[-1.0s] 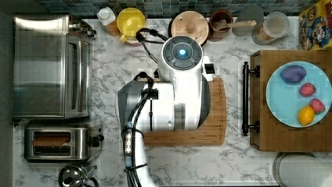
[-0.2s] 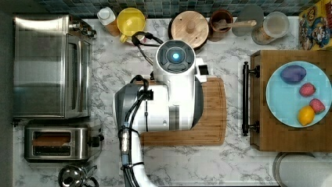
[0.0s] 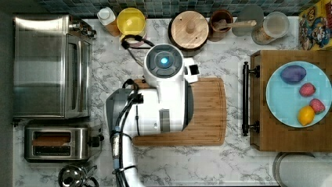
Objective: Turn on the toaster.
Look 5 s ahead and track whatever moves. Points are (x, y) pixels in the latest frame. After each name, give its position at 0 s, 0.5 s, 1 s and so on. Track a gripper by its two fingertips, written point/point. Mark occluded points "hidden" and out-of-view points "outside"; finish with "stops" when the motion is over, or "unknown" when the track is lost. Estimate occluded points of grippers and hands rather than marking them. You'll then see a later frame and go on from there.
gripper: (165, 89)/(161, 86) (137, 100)/(132, 98) (115, 112)/(110, 111) (104, 130)/(99, 129) (95, 145)/(90, 145) (90, 143)/(85, 144) (97, 141)/(92, 141) (99, 141)/(94, 141) (101, 139)/(97, 139) (103, 137)/(99, 137) (103, 136)/(98, 136)

